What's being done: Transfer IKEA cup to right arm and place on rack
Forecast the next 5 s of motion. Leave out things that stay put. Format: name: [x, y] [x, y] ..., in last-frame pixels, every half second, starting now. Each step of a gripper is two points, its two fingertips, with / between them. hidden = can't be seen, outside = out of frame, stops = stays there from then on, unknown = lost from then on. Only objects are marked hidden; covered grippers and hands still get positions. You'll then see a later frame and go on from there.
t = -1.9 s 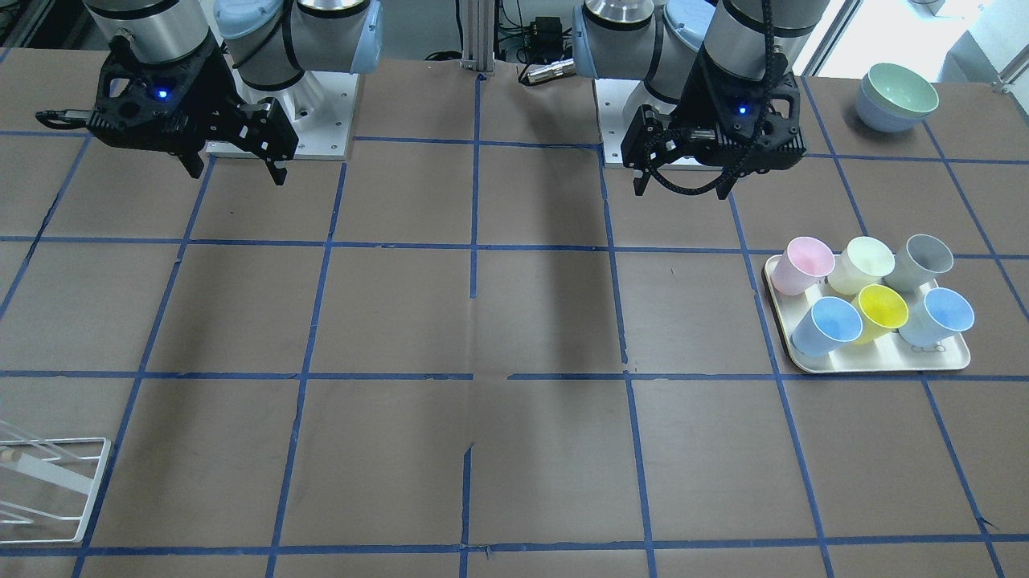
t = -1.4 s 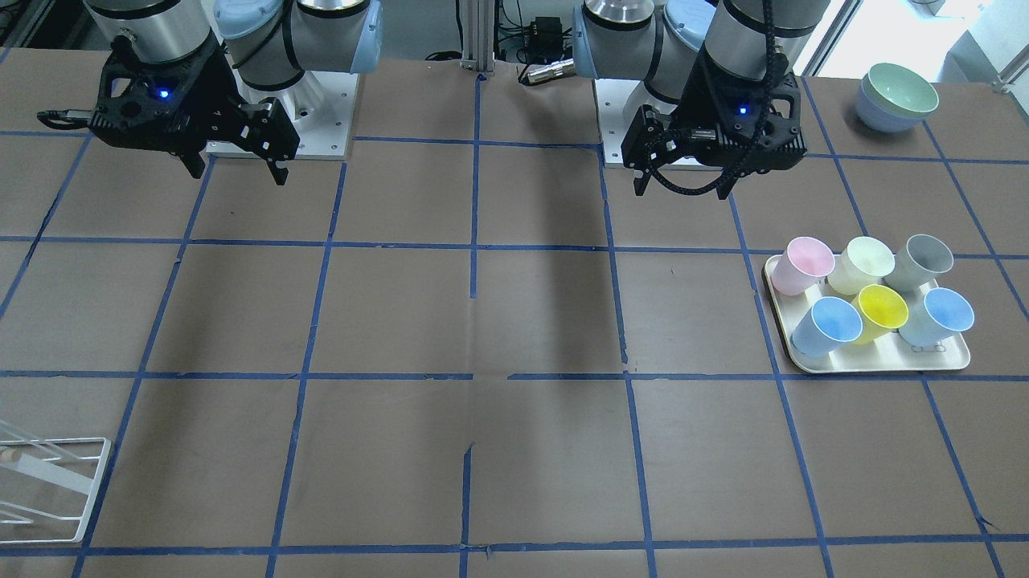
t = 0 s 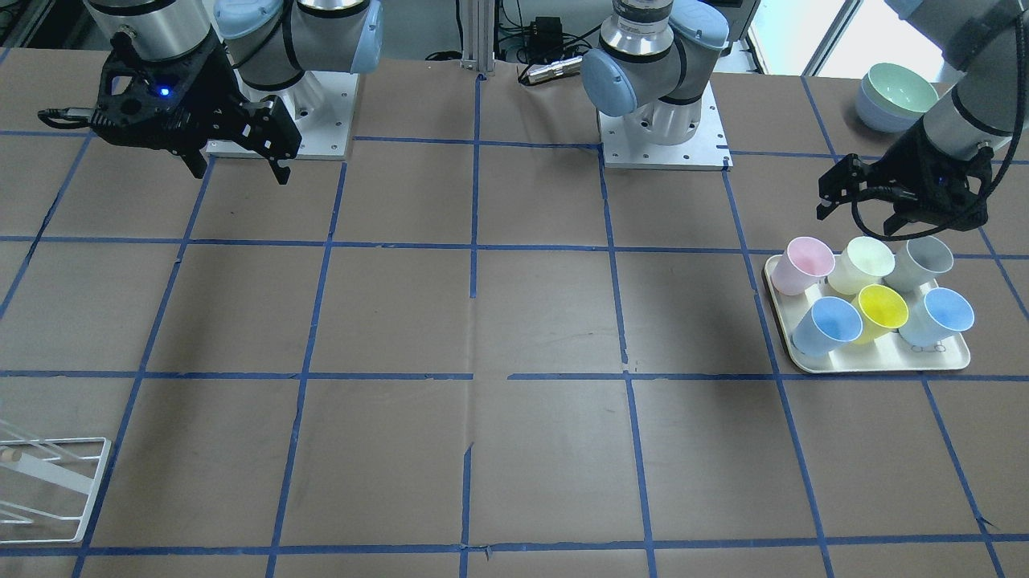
pink cup: [802, 265] [802, 265] [802, 265] [802, 265] [800, 264] [797, 262] [789, 257] [774, 247] [760, 237] [688, 185] [613, 131]
robot's left gripper: [879, 229]/[817, 215] [865, 269]/[808, 251] [853, 282]/[801, 255] [847, 281]/[804, 257] [838, 280]/[802, 258] [827, 278]/[806, 265] [822, 272]/[820, 271] [823, 257]/[822, 257] [793, 248]/[792, 247] [704, 223]/[703, 222] [642, 161]/[641, 160]
robot's right gripper: [279, 178]/[203, 172] [278, 178]/[202, 172] [276, 178]/[199, 172] [277, 174]/[201, 167] [278, 171]/[202, 164] [279, 170]/[203, 164] [279, 166]/[203, 159] [282, 150]/[206, 144] [327, 138]/[257, 144] [416, 76]/[363, 116] [401, 10]/[391, 74]

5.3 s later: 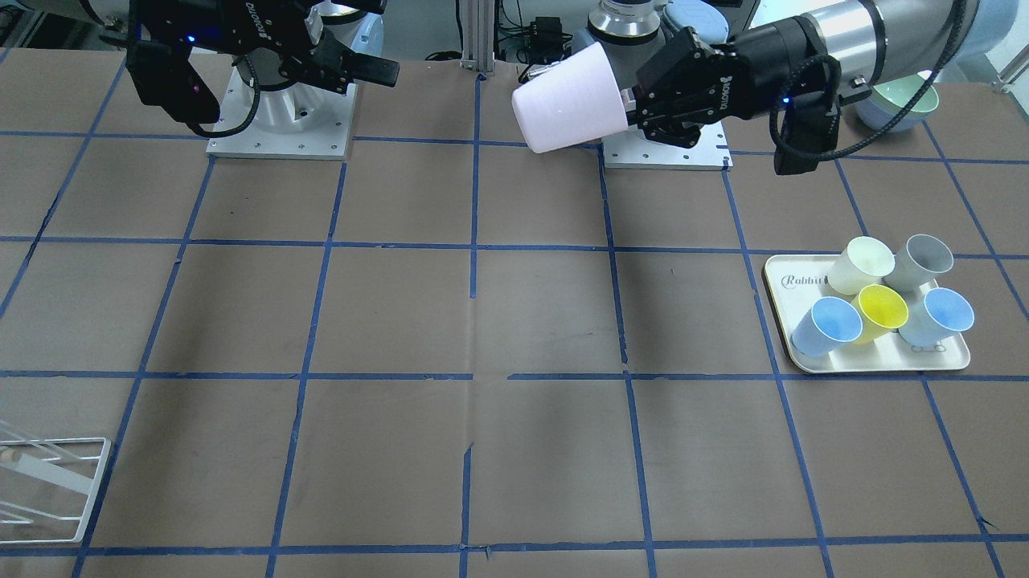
pink cup: [571, 101] [517, 59] [478, 30] [469, 27] [460, 24] [457, 22] [457, 22] [434, 30] [392, 49] [333, 95] [260, 126]
robot's left gripper: [592, 123]/[592, 121] [526, 64]/[526, 62] [493, 44]/[492, 42] [481, 41]/[481, 39] [481, 42]/[481, 40] [481, 43]/[481, 40] [481, 42]/[481, 40] [486, 60]/[481, 21] [509, 88]/[493, 16] [553, 146]/[516, 96] [651, 201]/[592, 185]
robot's right gripper: [387, 4]/[397, 72] [372, 27]/[396, 98] [367, 5]/[398, 89] [382, 6]/[413, 84] outside/[429, 70] outside/[438, 55] outside/[444, 45] outside/[441, 43] [340, 27]/[367, 78] [297, 86]/[294, 121] [234, 110]/[198, 128]

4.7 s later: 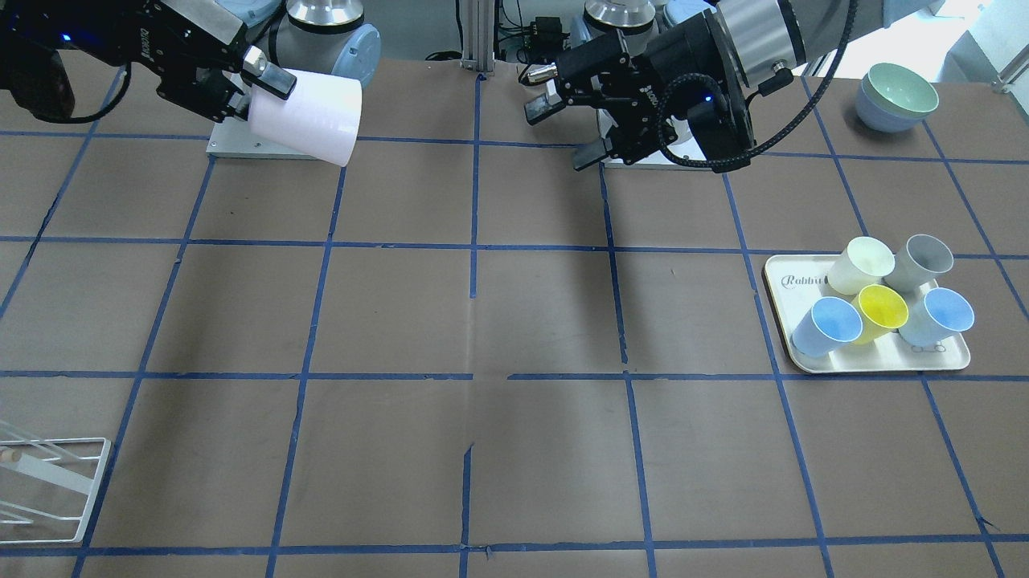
pink cup: [307, 116] [222, 134] [120, 224] [35, 309] [16, 349] [4, 381] [6, 392] [9, 401] [13, 407] [17, 413] [21, 419]
robot's left gripper: [593, 176]/[545, 142] [688, 213]/[622, 206] [713, 220]/[642, 220] [725, 227]/[650, 229] stops
robot's right gripper: [274, 98]/[252, 124] [192, 125]/[143, 139] [93, 196]/[28, 202] [29, 293]/outside outside outside outside outside outside [5, 404]/outside [6, 415]/outside

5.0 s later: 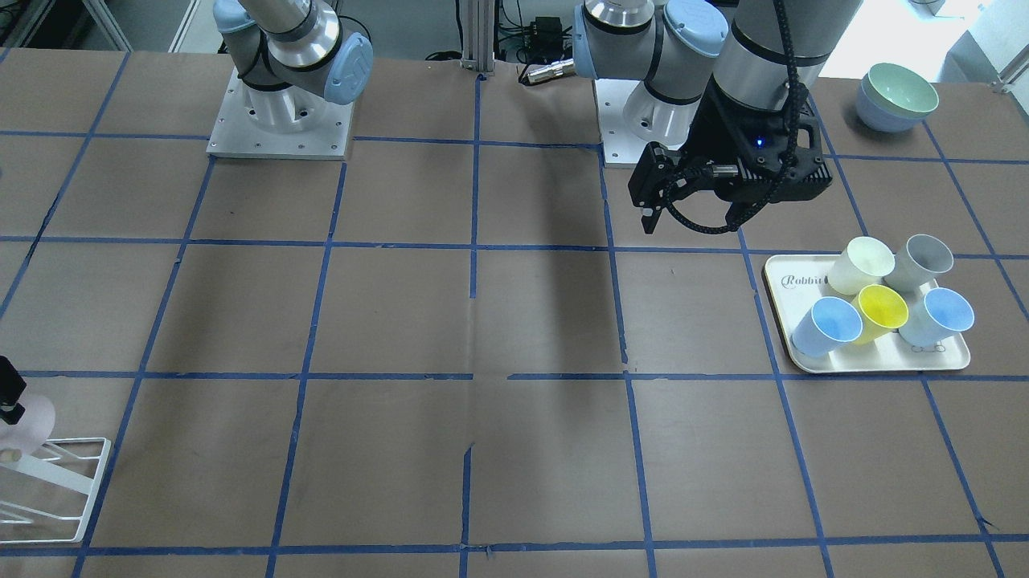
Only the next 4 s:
robot's right gripper: [6, 415]/outside [16, 412]/outside [11, 373]/outside [50, 271]/outside [138, 177]/[59, 171] [234, 150]/[155, 144] [283, 161]/[206, 155] stops

